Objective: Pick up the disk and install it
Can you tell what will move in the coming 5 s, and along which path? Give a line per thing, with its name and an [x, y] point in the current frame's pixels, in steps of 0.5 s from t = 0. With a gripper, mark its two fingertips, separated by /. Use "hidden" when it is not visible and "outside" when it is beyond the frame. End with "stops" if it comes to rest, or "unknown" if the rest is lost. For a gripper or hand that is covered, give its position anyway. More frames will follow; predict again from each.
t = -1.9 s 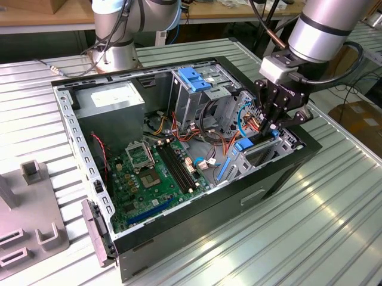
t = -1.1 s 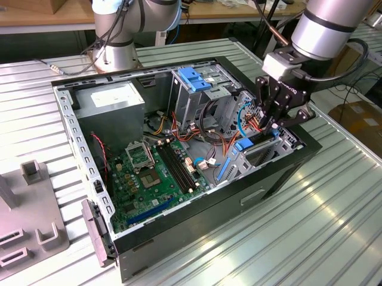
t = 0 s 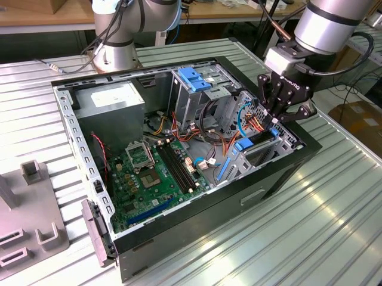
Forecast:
gripper: [268, 125]/[268, 125] [268, 125]/[268, 125] [268, 125]/[268, 125] [268, 124]/[268, 124] [270, 119]/[270, 119] [268, 114]/[268, 114] [268, 106]/[268, 106] [265, 101]/[265, 101] [261, 97]/[261, 97] [258, 96]/[258, 96] [257, 95]/[259, 97]

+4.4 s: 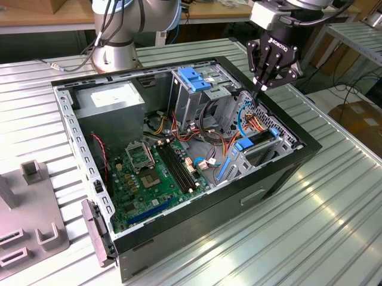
gripper: [258, 96]/[258, 96] [257, 96]/[258, 96] [257, 95]/[259, 97] [255, 94]/[260, 98] [254, 93]/[262, 99] [253, 93]/[263, 101] [251, 94]/[261, 102] [248, 95]/[258, 102] [250, 98]/[256, 103] [253, 101]/[253, 101] [252, 101]/[253, 102]

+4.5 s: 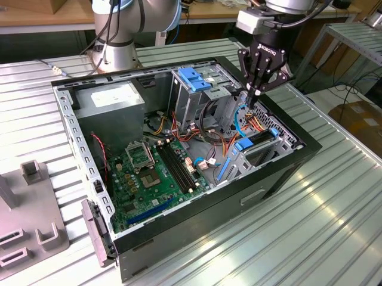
gripper: [253, 101]/[253, 101] [252, 101]/[253, 102] [252, 102]/[255, 104] [254, 104]/[256, 106] [252, 104]/[259, 109] [254, 107]/[258, 109] [254, 108]/[258, 110] [255, 108]/[259, 111] [256, 109]/[263, 113] [258, 111]/[262, 113] [259, 112]/[261, 113]

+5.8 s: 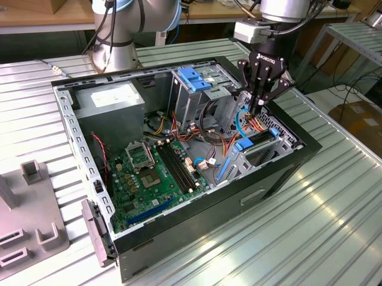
gripper: [255, 110]/[257, 112] [254, 112]/[257, 113] [257, 116]/[259, 118] [258, 118]/[261, 120] [259, 119]/[261, 121] [257, 121]/[259, 122] [252, 122]/[254, 124] [252, 122]/[254, 124] [253, 121]/[255, 123] [254, 121]/[256, 123] [257, 124]/[259, 126]

